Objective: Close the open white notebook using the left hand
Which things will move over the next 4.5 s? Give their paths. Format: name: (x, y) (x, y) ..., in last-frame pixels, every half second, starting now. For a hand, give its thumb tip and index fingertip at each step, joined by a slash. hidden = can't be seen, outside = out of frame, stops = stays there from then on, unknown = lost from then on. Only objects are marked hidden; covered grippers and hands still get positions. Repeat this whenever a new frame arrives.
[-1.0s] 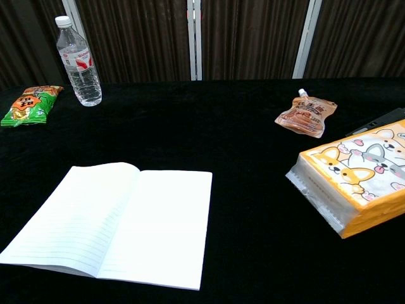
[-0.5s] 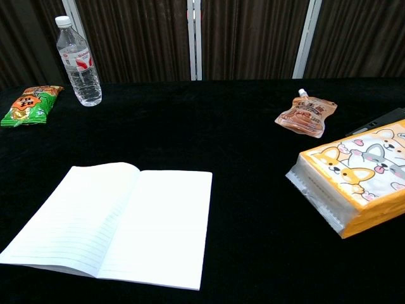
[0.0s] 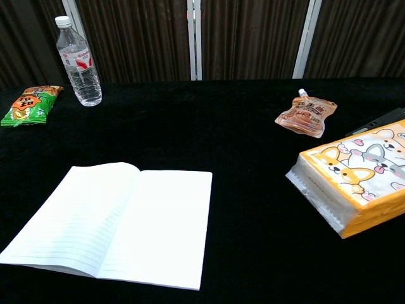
white notebook with yellow spine: (120, 223) (120, 223) (120, 223) (120, 223) (119, 216) (120, 200) (128, 197) (138, 206) (151, 218) (151, 218)
left robot hand: outside (0, 261)/(42, 170) (14, 269)/(61, 180) (31, 268)/(77, 188) (44, 254)/(85, 178) (63, 216)/(99, 134) (81, 191)/(117, 106) (90, 191)/(125, 105) (82, 192)/(113, 102) (58, 191)/(89, 98)

